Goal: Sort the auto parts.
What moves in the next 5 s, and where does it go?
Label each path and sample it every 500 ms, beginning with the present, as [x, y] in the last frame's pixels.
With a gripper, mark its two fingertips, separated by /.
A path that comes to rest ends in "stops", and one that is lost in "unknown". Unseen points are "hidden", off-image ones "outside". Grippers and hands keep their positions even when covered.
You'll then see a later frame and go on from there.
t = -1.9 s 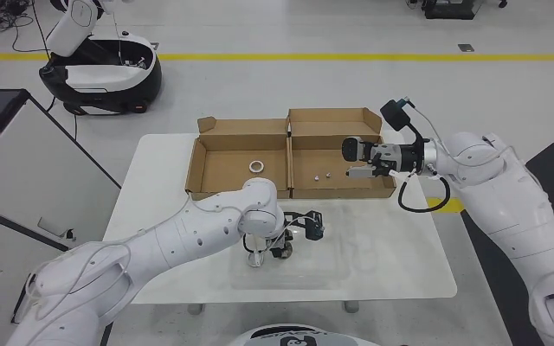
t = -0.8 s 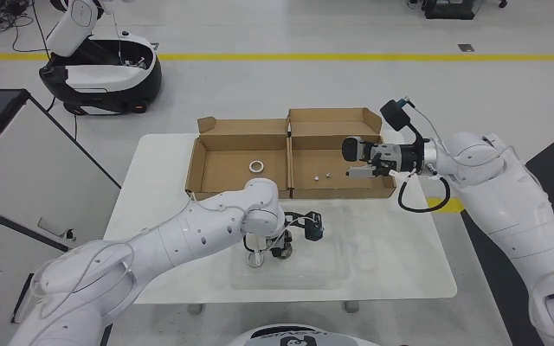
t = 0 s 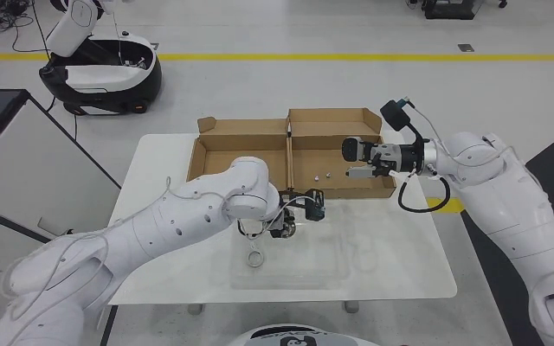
metal flange: [287, 228] [280, 215] [271, 203] [256, 198] [240, 193] [225, 186] [162, 156] [168, 162] [159, 167] [154, 168] [177, 171]
robot's left gripper: [285, 223]/[284, 230] [277, 206]/[277, 214] [272, 197]/[271, 207] [275, 190]/[272, 202] [245, 181]/[237, 199] [241, 178]/[233, 196] [186, 147]/[170, 165] [160, 147]/[143, 166] [193, 166]/[184, 184] [133, 152]/[117, 171] [190, 165]/[182, 182]

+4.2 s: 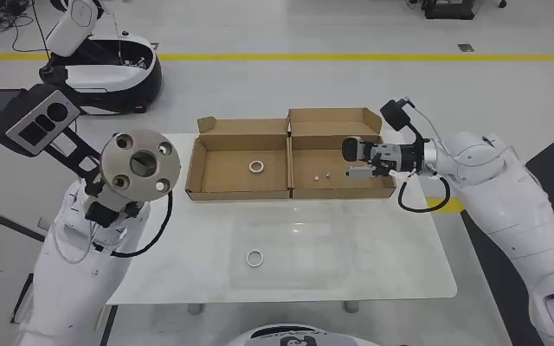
metal flange: [140, 165] [163, 169] [186, 173] [138, 163] [139, 163] [207, 143] [267, 116] [272, 129] [248, 146] [237, 155] [225, 165]
robot's left gripper: [149, 154]/[134, 173] [157, 157]/[144, 175] [190, 164]/[183, 180] [145, 153]/[133, 170] [145, 155]/[133, 171] [212, 146]/[206, 159] [266, 114]/[267, 120] [267, 129]/[271, 133] [245, 144]/[250, 148] [223, 157]/[228, 161] [210, 169]/[214, 173]

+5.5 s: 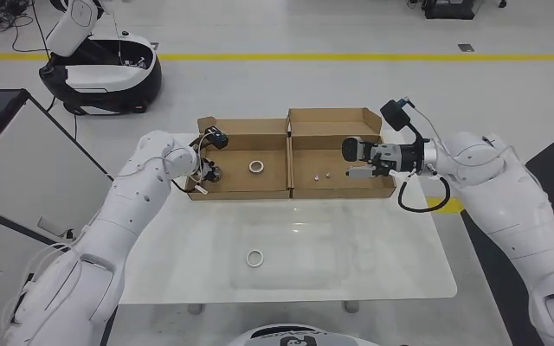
robot's left gripper: [211, 172]/[215, 175] [211, 172]/[215, 175] [211, 172]/[215, 175] [211, 172]/[215, 175] [211, 172]/[215, 176] [209, 175]/[213, 179] [204, 173]/[217, 184] [198, 156]/[226, 183] [218, 164]/[238, 204] [220, 167]/[239, 208] [246, 179]/[258, 227]

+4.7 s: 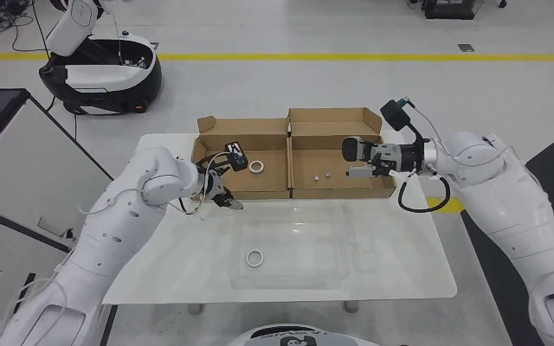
white ring: [255, 258] [255, 258] [255, 258] [255, 258] [255, 258] [255, 258] [255, 258] [256, 258] [262, 250] [273, 234] [275, 205]
robot's left gripper: [222, 169]/[241, 210] [255, 190]/[265, 240] [262, 214]/[264, 265] [258, 227]/[258, 269] [256, 236]/[257, 264] [257, 241]/[257, 258] [257, 243]/[257, 258] [257, 246]/[257, 261] [262, 248]/[262, 248] [273, 229]/[273, 229] [278, 197]/[278, 198]

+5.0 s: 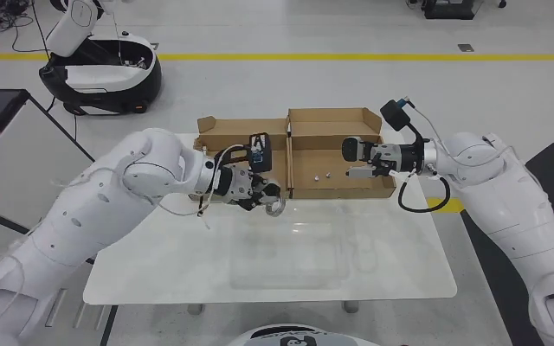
white ring: [275, 205] [256, 196] [239, 174] [179, 162] [160, 157] [155, 156] [104, 148] [140, 160] [131, 155] [107, 148] [135, 147]
robot's left gripper: [278, 197]/[278, 198] [262, 186]/[262, 187] [248, 159]/[248, 161] [192, 137]/[191, 138] [175, 131]/[174, 133] [175, 131]/[174, 133] [127, 120]/[126, 122] [150, 128]/[148, 130] [162, 135]/[161, 137] [125, 122]/[123, 124] [125, 122]/[124, 124]

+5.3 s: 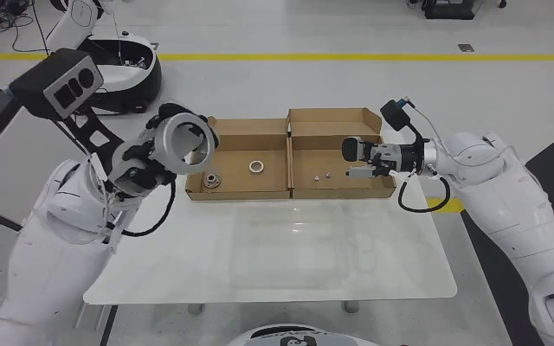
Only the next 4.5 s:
white ring: [185, 144] [255, 123] [289, 121] [272, 144] [263, 153] [252, 161] [245, 171] [243, 175] stops
robot's left gripper: [202, 123]/[201, 124] [278, 99]/[278, 100] [290, 112]/[290, 113] [268, 141]/[269, 142] [256, 149]/[257, 149] [244, 158]/[245, 159] [239, 170]/[240, 170] [237, 175]/[237, 175] [238, 177]/[239, 177] [237, 177]/[242, 180]

